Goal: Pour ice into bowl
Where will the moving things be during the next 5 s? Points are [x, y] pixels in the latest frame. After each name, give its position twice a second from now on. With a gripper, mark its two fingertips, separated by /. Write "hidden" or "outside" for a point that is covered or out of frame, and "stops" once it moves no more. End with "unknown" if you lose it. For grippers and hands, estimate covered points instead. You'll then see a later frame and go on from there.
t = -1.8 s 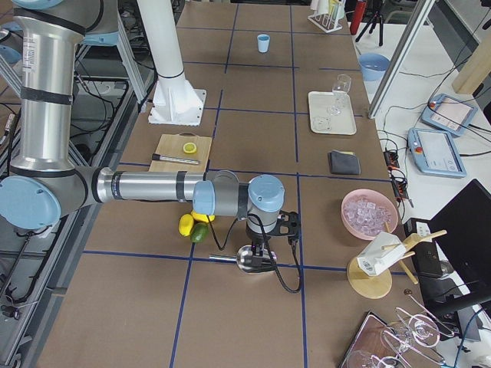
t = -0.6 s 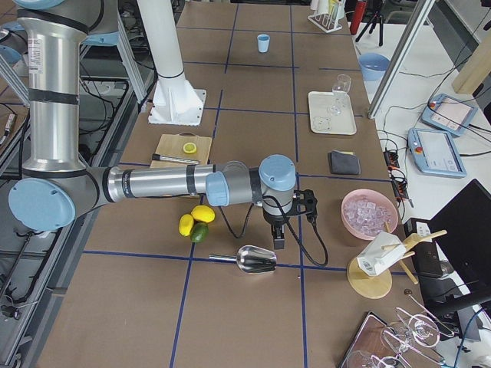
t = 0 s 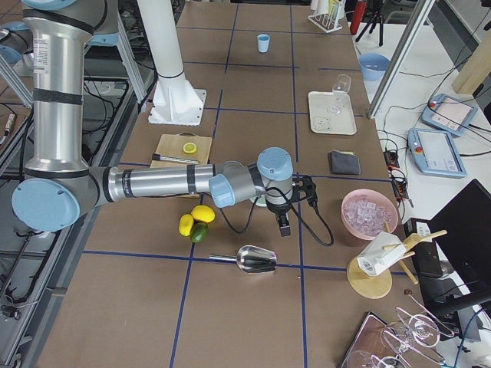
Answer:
pale green bowl: [264, 194] [264, 194] [264, 193] [264, 185] [264, 174] [265, 146] [266, 118] [266, 92] [264, 90] [263, 88] hidden
robot's right gripper: [279, 208]/[284, 233] [273, 189]/[278, 209] [263, 196]/[267, 214] [262, 204]/[264, 209] [266, 183]/[266, 184] [269, 139]/[269, 140] [265, 107]/[265, 108] [262, 98]/[262, 99] [264, 96]/[263, 101] [288, 97]/[288, 110] [306, 128]/[311, 144]

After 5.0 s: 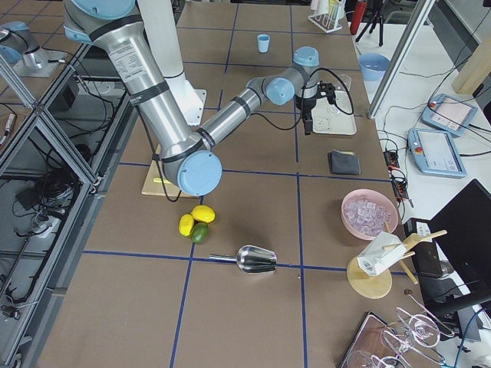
robot's left gripper: outside outside outside/[281, 1] [279, 11]/[272, 18] [272, 15]/[268, 23] [266, 19]/[264, 27] [262, 24]/[259, 32] [258, 31]/[255, 39] [257, 37]/[255, 45] stops
robot's right gripper: [305, 124]/[309, 140] [308, 174]/[319, 193] [303, 204]/[313, 226] [297, 211]/[307, 234] [296, 213]/[305, 236] [295, 214]/[304, 238] [294, 216]/[303, 239] [293, 217]/[301, 240] stops

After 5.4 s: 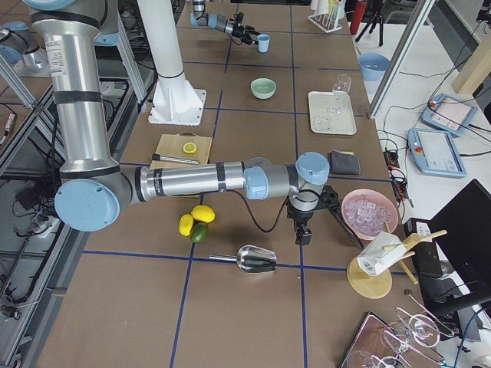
light blue cup: [263, 43] [264, 43] [264, 42] [264, 42] [264, 42] [264, 42] [265, 43] [266, 45] [268, 48] [270, 52] [271, 59]
robot's left gripper: [260, 37]/[258, 45] [262, 40]/[260, 48] [264, 40]/[263, 48] [266, 41]/[265, 50] [266, 41]/[266, 49] [267, 44]/[266, 52] [268, 46]/[268, 51] [272, 43]/[270, 50] [274, 49]/[272, 56] [276, 54]/[272, 63] [278, 60]/[274, 71]
robot's right gripper: [290, 219]/[298, 242] [289, 220]/[298, 243] [289, 220]/[298, 243] [290, 220]/[298, 243] [290, 220]/[298, 244] [290, 220]/[298, 244] [289, 222]/[297, 246] [288, 223]/[296, 247] [288, 223]/[296, 248] [287, 225]/[294, 250] [282, 234]/[287, 260]

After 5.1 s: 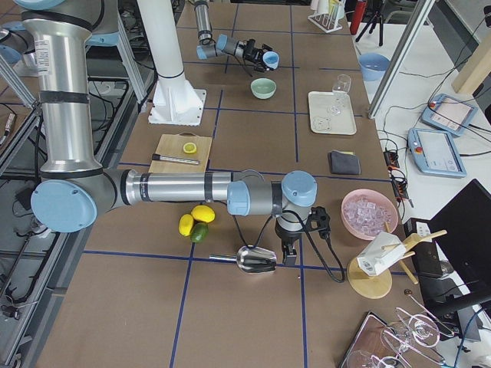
light blue cup: [271, 60] [270, 61] [269, 62] [269, 63] [269, 63] [269, 63] [268, 61] [267, 58] [266, 55] [263, 50] [259, 46]
robot's left gripper: [278, 60]/[274, 71] [278, 59]/[274, 70] [277, 58]/[274, 69] [277, 58]/[274, 68] [277, 60]/[275, 67] [277, 59]/[275, 66] [277, 59]/[275, 66] [277, 56]/[275, 64] [275, 50]/[273, 62] [270, 52]/[266, 63] [267, 49]/[263, 55]

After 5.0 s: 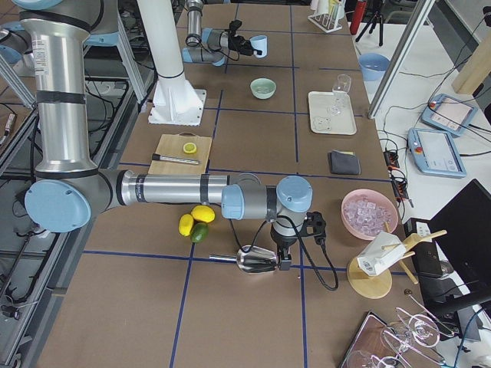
light blue cup: [259, 46] [259, 44] [259, 42] [256, 40] [251, 39] [255, 37] [264, 33] [268, 34] [270, 38] [271, 42] [270, 43]
robot's left gripper: [267, 50]/[263, 55] [267, 48]/[263, 54] [266, 45]/[262, 51] [261, 39]/[254, 45] [257, 42]/[250, 47] [258, 43]/[253, 46] [268, 36]/[266, 41] [271, 39]/[271, 43] [273, 44]/[274, 49] stops

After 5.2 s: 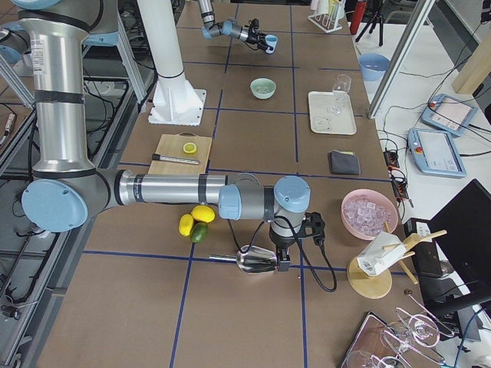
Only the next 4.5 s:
robot's left gripper: [272, 43]/[272, 51] [274, 37]/[275, 44] [279, 27]/[280, 33] [286, 21]/[285, 30] [295, 12]/[290, 24] outside/[294, 4] outside outside stops
robot's right gripper: [278, 239]/[280, 266] [278, 239]/[281, 266] [279, 239]/[281, 266] [279, 238]/[282, 265] [282, 231]/[286, 257] [287, 200]/[294, 225] [295, 153]/[301, 175] [284, 114]/[289, 133] [269, 87]/[270, 101] [267, 85]/[266, 96]

